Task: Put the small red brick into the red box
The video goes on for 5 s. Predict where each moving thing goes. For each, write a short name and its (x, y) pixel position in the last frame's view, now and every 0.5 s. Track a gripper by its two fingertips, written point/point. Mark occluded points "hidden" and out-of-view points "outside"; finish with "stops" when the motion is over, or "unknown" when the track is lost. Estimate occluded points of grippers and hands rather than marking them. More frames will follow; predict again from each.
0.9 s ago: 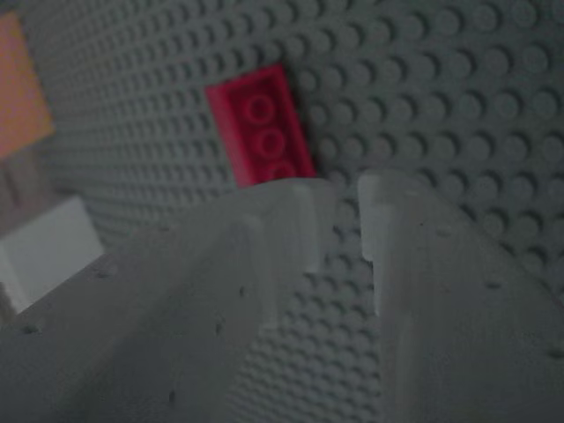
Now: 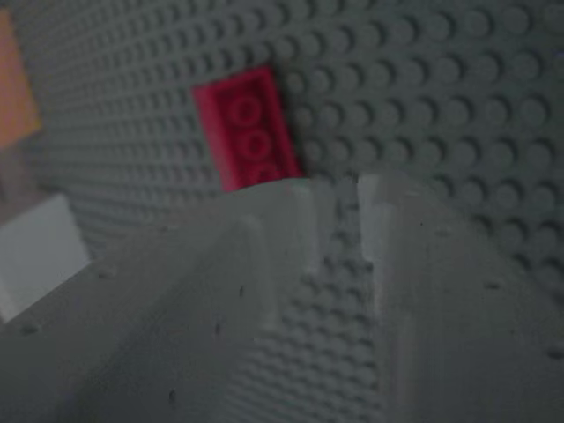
small red brick: (248, 140) (247, 169) (228, 201) (213, 222) (227, 221) (260, 215) (293, 210) (297, 211) stops
white gripper: (330, 219)/(361, 216) (211, 219)/(361, 216) (155, 219)/(361, 216) (146, 219)/(361, 216) (154, 219)/(361, 216) (191, 219)/(361, 216) (227, 219)/(361, 216) (236, 219)/(363, 216) stops

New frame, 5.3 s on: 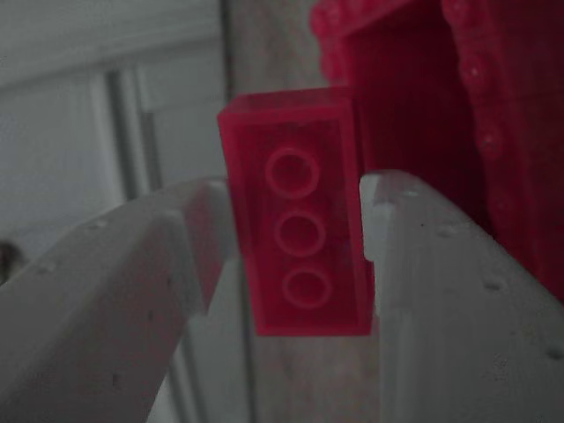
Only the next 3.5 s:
white gripper: (238, 219)/(363, 216) (276, 219)/(362, 216) (314, 220)/(362, 216) (330, 220)/(361, 216) stops

